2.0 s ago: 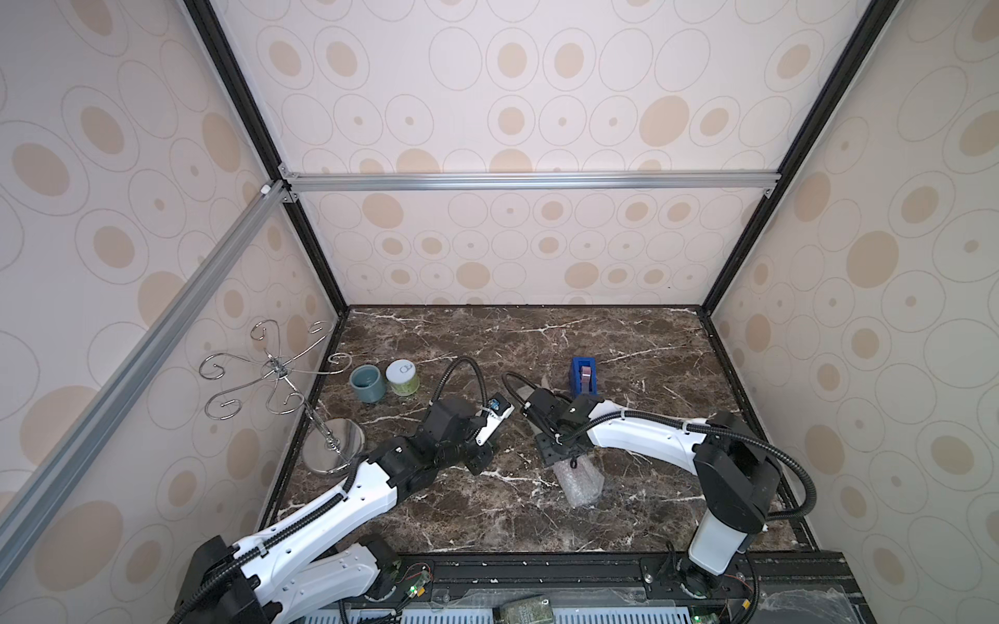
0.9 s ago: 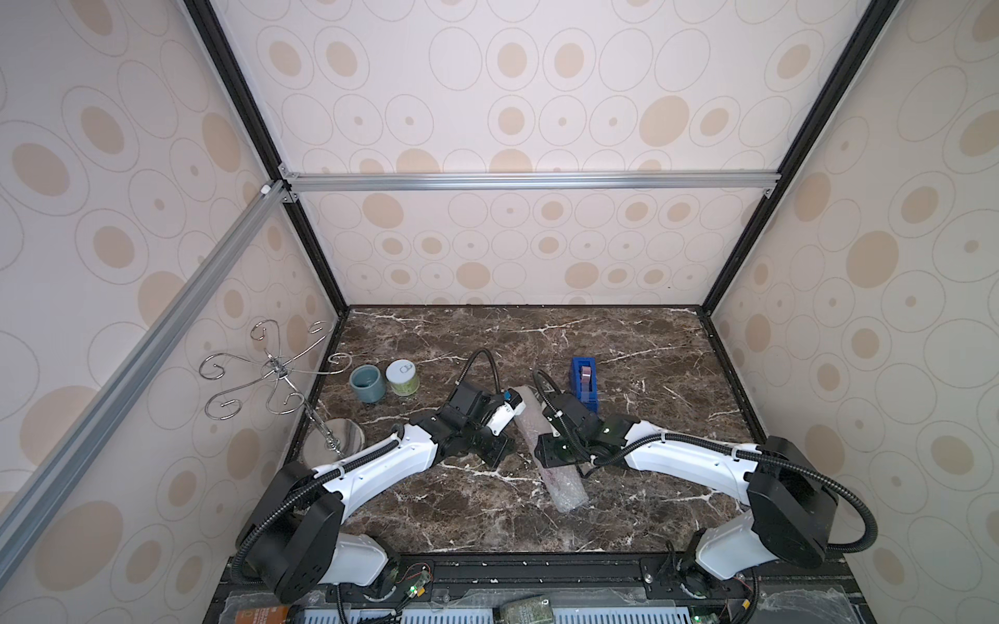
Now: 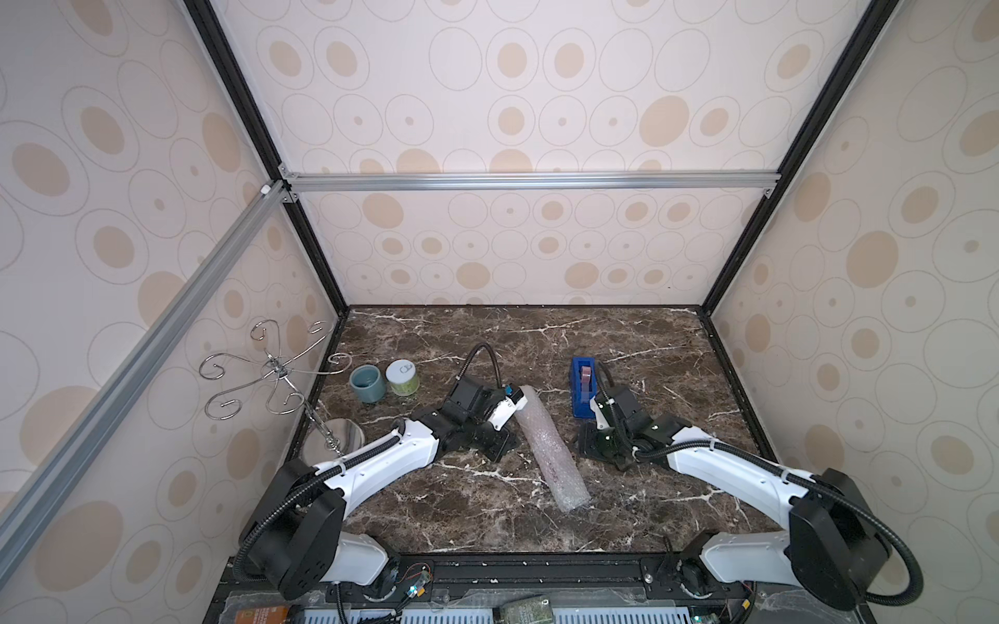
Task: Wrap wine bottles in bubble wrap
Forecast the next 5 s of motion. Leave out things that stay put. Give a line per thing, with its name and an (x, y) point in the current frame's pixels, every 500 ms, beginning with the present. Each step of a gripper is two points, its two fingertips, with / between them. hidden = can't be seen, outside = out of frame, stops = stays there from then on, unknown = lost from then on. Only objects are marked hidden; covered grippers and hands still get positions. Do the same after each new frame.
robot's left gripper: (519, 442)/(519, 442) (521, 445)/(521, 445) (525, 459)/(525, 459) (527, 468)/(527, 468) (531, 462)/(531, 462) (540, 453)/(540, 453) (526, 454)/(526, 454) stops
robot's right gripper: (570, 445)/(584, 450) (552, 461)/(574, 464) (550, 463)/(575, 465) (553, 458)/(578, 457) (553, 457)/(573, 454) (552, 463)/(572, 460) (553, 463)/(572, 460) (551, 459)/(571, 456) (542, 439)/(560, 435) (535, 439)/(554, 435) (538, 431)/(557, 427)

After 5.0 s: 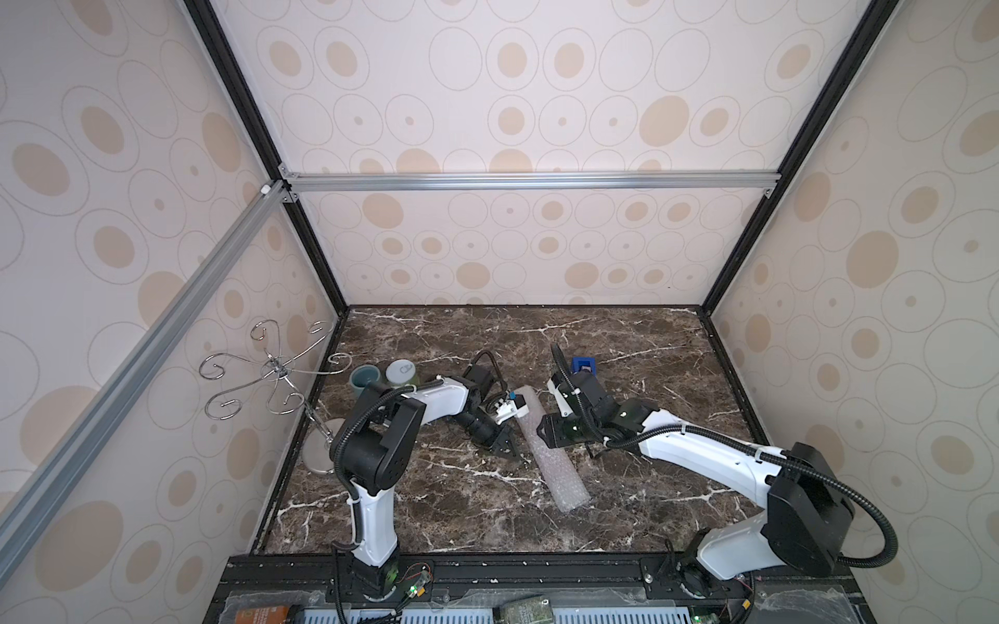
wine bottle in bubble wrap: (551, 446) (551, 446) (551, 446) (551, 446) (551, 446) (549, 446) (551, 445) (553, 441) (559, 439) (567, 437) (570, 436)
robot's left gripper: (519, 456)/(519, 456) (519, 455)/(519, 455) (517, 455)/(517, 455) (517, 456)/(517, 456) (518, 451)/(518, 451) (518, 461)/(518, 461) (522, 461)/(522, 461) (533, 456)/(533, 456) (544, 449)/(544, 449) (550, 443)/(550, 443) (558, 435)/(558, 435)
robot's right gripper: (538, 431)/(556, 427) (537, 438)/(555, 434) (538, 441)/(559, 437) (543, 461)/(570, 452) (549, 471)/(569, 462) (553, 466)/(569, 459) (555, 463)/(569, 458) (559, 459)/(572, 456) (560, 463)/(583, 459) (575, 464)/(605, 456) (573, 462)/(595, 454)

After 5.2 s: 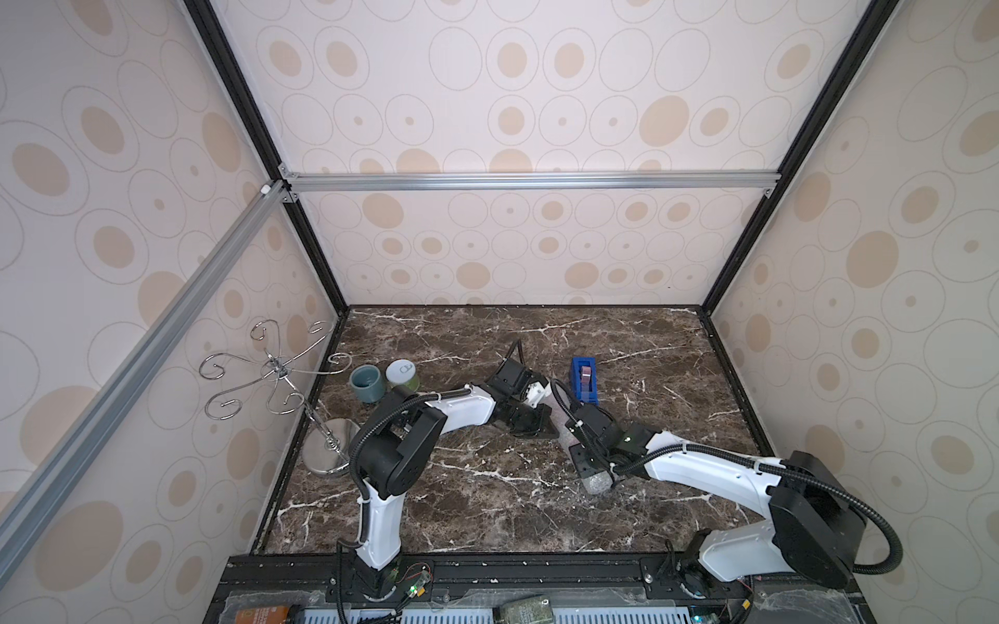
robot's left gripper: (558, 434)/(558, 434) (555, 443)/(555, 443) (546, 436)/(550, 435) (547, 433)/(552, 428) (552, 424)/(557, 418) (548, 430)/(554, 422) (550, 429)/(555, 423) (549, 430)/(550, 430) (544, 429)/(544, 429) (538, 426)/(545, 421) (533, 418)/(543, 414)
robot's right gripper: (576, 458)/(593, 451) (577, 455)/(592, 448) (576, 453)/(589, 447) (575, 454)/(588, 447) (575, 454)/(587, 448) (573, 456)/(585, 448) (569, 458)/(581, 449) (568, 457)/(580, 449) (567, 456)/(579, 448) (551, 478)/(570, 458) (560, 443)/(579, 433)

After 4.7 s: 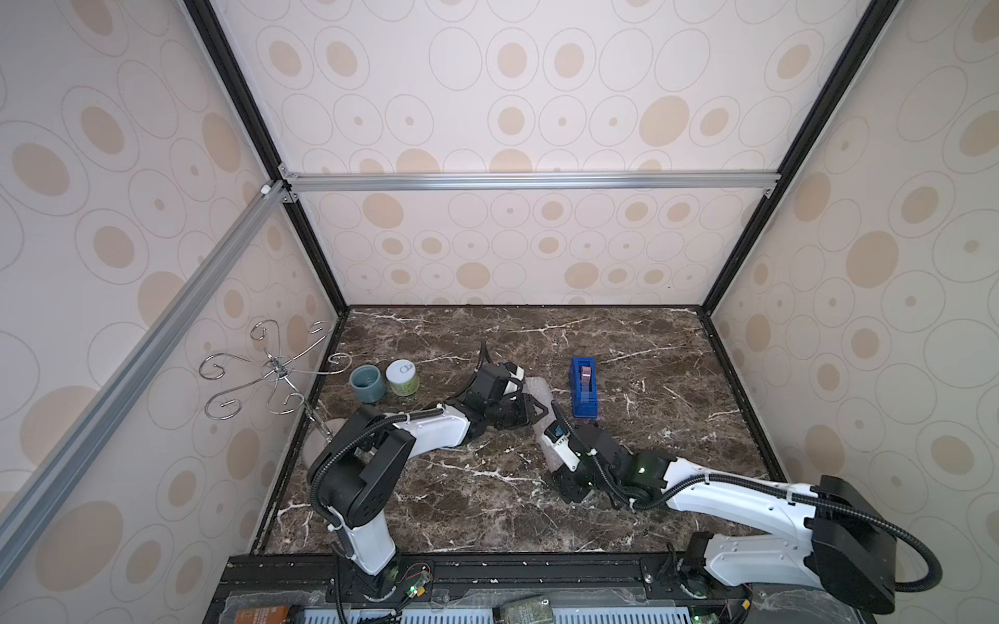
robot's right gripper: (546, 479)/(565, 459) (575, 427)/(592, 424) (565, 451)/(581, 447) (564, 461)/(573, 459) (552, 466)/(567, 461) (558, 419)/(581, 421) (545, 424)/(558, 427) (538, 425)/(549, 427) (537, 426)/(544, 427) (541, 427)/(541, 427) (534, 426)/(534, 426)

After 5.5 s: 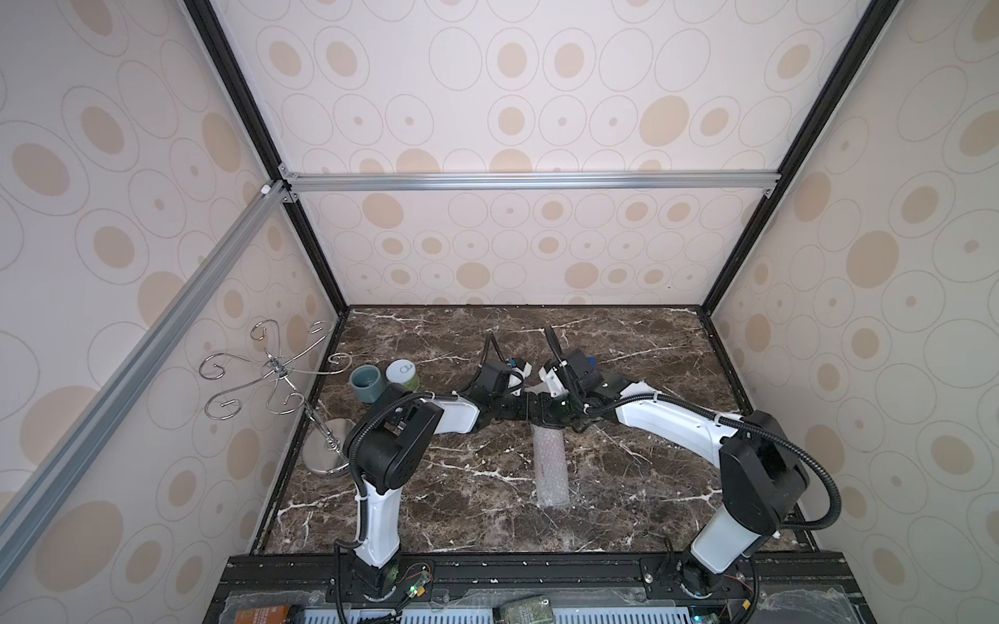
robot's left gripper: (539, 407)/(547, 407) (539, 408)/(546, 407) (539, 408)/(546, 407) (539, 408)/(546, 408) (538, 409)/(546, 409) (534, 404)/(544, 404) (510, 437)/(516, 432) (521, 438)/(526, 431) (526, 446)/(531, 437) (531, 439)/(535, 430) (528, 441)/(529, 439)
robot's right gripper: (531, 420)/(531, 420) (540, 428)/(540, 428) (544, 433)/(544, 433) (540, 431)/(552, 431) (543, 426)/(562, 427) (542, 434)/(559, 434) stops

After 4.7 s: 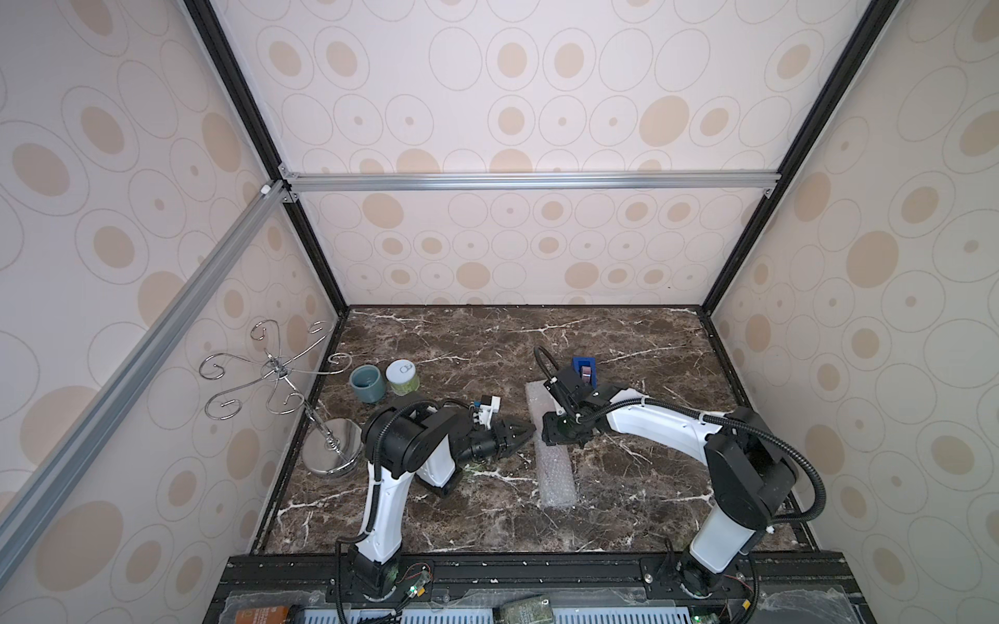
robot's right gripper: (544, 437)/(562, 436) (544, 437)/(563, 436) (546, 448)/(572, 446) (543, 466)/(572, 461) (553, 460)/(569, 456) (554, 460)/(568, 456) (555, 460)/(568, 457) (560, 456)/(571, 456) (559, 455)/(571, 455) (557, 454)/(571, 453) (551, 448)/(575, 445)

